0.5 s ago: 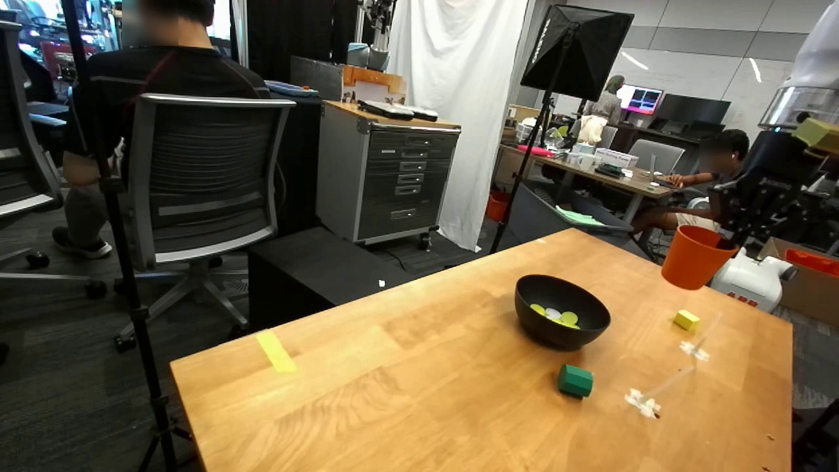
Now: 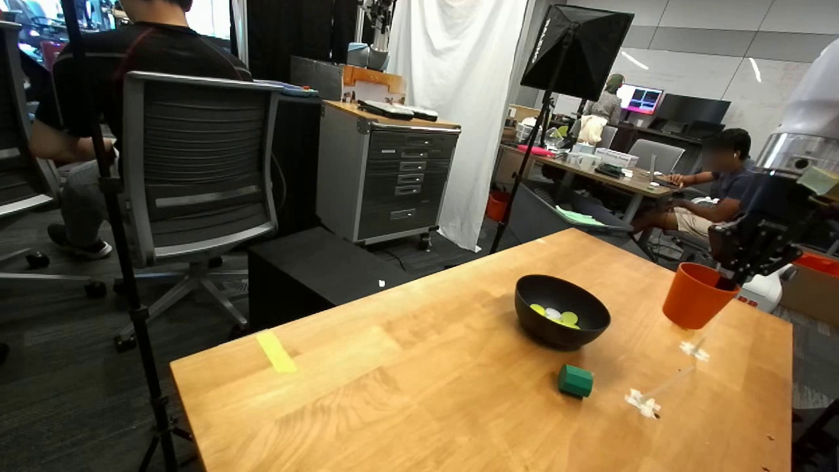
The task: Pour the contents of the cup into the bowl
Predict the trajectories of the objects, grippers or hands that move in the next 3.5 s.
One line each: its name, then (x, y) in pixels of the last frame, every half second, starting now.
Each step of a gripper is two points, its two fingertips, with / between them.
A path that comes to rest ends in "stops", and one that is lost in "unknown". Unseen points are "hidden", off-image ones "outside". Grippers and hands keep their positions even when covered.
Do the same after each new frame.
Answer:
orange plastic cup: (697, 295) (691, 312) (684, 329) (671, 334) (654, 333) stops
gripper: (725, 293)/(722, 293) (719, 316)/(716, 315) (708, 327)/(706, 327) (695, 331)/(692, 331) (676, 329)/(674, 329) (685, 328)/(657, 327) (692, 325)/(649, 321) (707, 296)/(672, 288)

